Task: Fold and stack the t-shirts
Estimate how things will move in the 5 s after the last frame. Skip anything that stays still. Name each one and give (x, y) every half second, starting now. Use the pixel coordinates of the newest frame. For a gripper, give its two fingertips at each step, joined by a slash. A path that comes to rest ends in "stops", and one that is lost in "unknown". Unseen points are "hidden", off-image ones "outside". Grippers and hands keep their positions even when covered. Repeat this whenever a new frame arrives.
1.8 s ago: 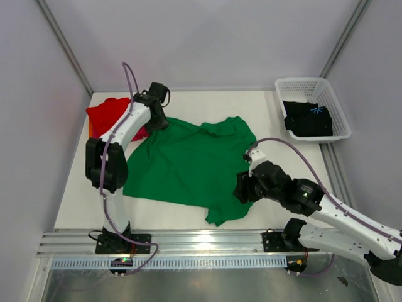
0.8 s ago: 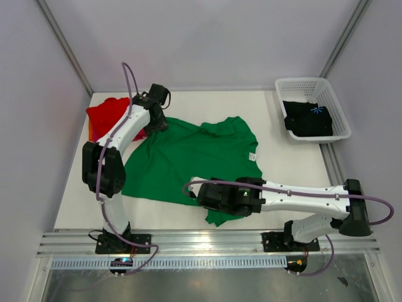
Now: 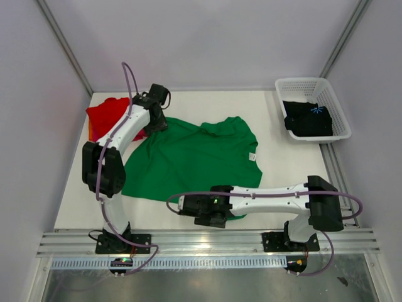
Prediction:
robot's right gripper: (220, 219)/(221, 206) (211, 227)/(215, 213) (212, 231)/(217, 217) (215, 224)/(218, 219) (220, 215)/(220, 215) (213, 188)/(213, 188) (215, 193)/(217, 190) (216, 212)/(220, 204) (214, 205)/(219, 199) (221, 194)/(227, 192) (228, 203)/(235, 202)

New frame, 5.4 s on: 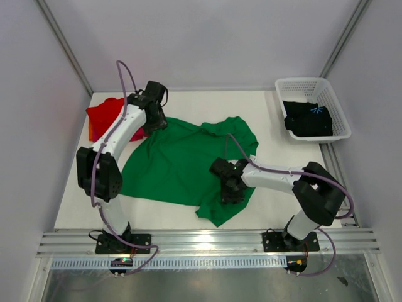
green t-shirt: (195, 167) (195, 168) (196, 169) (198, 170) (198, 171) (198, 171) (198, 171) (199, 170) (204, 170) (208, 170) (209, 170)
robot's left gripper: (152, 132)/(162, 129) (152, 124)/(162, 120) (152, 121)/(162, 118) (150, 120)/(160, 116) (148, 120)/(158, 116) (149, 124)/(159, 119) (149, 123)/(159, 118) (145, 120)/(156, 115) stops
robot's right gripper: (227, 203)/(234, 203) (232, 201)/(239, 204) (238, 202)/(245, 207) (253, 206)/(260, 211) (260, 184)/(267, 189) (249, 176)/(256, 180) (245, 177)/(252, 181) (247, 178)/(254, 182) (261, 178)/(267, 183) (261, 166)/(268, 171) (222, 154)/(230, 155)

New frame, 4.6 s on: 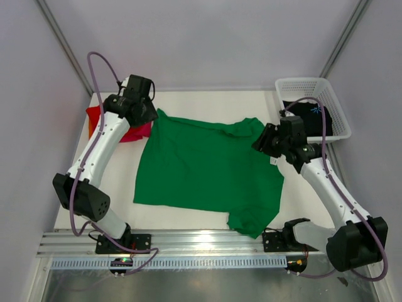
green t-shirt: (209, 170) (209, 170) (209, 170) (209, 170) (209, 170) (209, 170) (209, 170) (209, 173) (209, 178) stops
robot's left gripper: (142, 123)/(153, 118) (141, 113)/(154, 107) (127, 99)/(147, 89) (126, 94)/(147, 85) (127, 95)/(148, 85) (127, 97)/(148, 88) (125, 97)/(146, 87) (125, 100)/(146, 90) (125, 100)/(146, 89) (126, 106)/(146, 95) (126, 108)/(146, 98)
robot's right gripper: (253, 146)/(261, 149) (209, 163)/(217, 162) (180, 170)/(188, 168) (157, 181)/(165, 178) (147, 197)/(154, 193) (145, 198)/(152, 194) (144, 200)/(151, 197) (144, 208)/(150, 204) (148, 228)/(152, 223) (160, 175)/(167, 170) (218, 135)/(227, 136)

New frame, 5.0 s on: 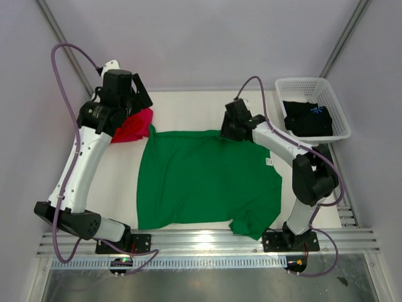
robot's left gripper: (126, 108)/(146, 99) (124, 109)/(146, 101) (124, 110)/(145, 102) (124, 110)/(145, 102) (126, 112)/(147, 105) (143, 121)/(159, 116) (144, 124)/(157, 117) (151, 136)/(162, 128) (154, 137)/(165, 130) (156, 136)/(165, 131) (158, 135)/(163, 131)
robot's right gripper: (221, 135)/(230, 137) (225, 137)/(231, 143) (221, 135)/(228, 141) (224, 134)/(226, 136) (225, 134)/(225, 134) (233, 132)/(233, 132) (237, 132)/(237, 132) stops

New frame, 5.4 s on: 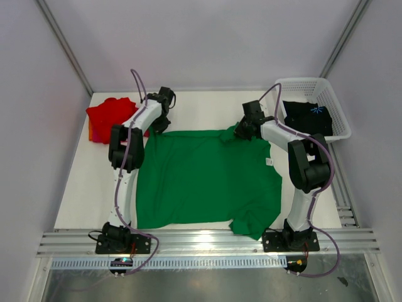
robot's left gripper: (159, 133)/(159, 133) (154, 128)/(154, 128) (148, 123)/(151, 122) (148, 130)/(151, 130) (154, 127)/(164, 124) (155, 124)/(164, 121) (156, 128)/(158, 127) (154, 128)/(160, 126) (157, 122)/(157, 122) (151, 125)/(162, 122) (155, 125)/(158, 124)
robot's right gripper: (236, 135)/(236, 135) (236, 136)/(236, 136) (241, 133)/(241, 133) (248, 126)/(248, 126) (248, 131)/(248, 131) (249, 134)/(249, 134) (249, 135)/(249, 135) (248, 137)/(248, 137) (247, 139)/(247, 139) stops

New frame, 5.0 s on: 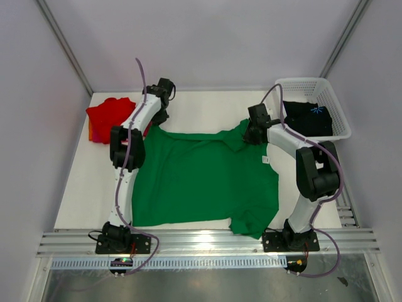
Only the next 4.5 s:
green t-shirt: (205, 178) (205, 178) (205, 178) (204, 176) (206, 180) (207, 184) (208, 187) stops
robot's left gripper: (155, 125)/(158, 124) (156, 125)/(156, 125) (152, 127)/(152, 127) (144, 121)/(144, 121) (146, 138)/(146, 138) (144, 148)/(144, 148) (142, 170)/(142, 170) (144, 175)/(144, 175) (145, 179)/(145, 179) (141, 181)/(152, 180)
robot's right gripper: (246, 141)/(246, 141) (246, 141)/(246, 141) (249, 139)/(249, 139) (255, 132)/(255, 132) (259, 145)/(259, 145) (260, 163)/(260, 163) (260, 174)/(260, 174) (260, 174)/(260, 174) (260, 174)/(260, 174) (258, 176)/(264, 178)

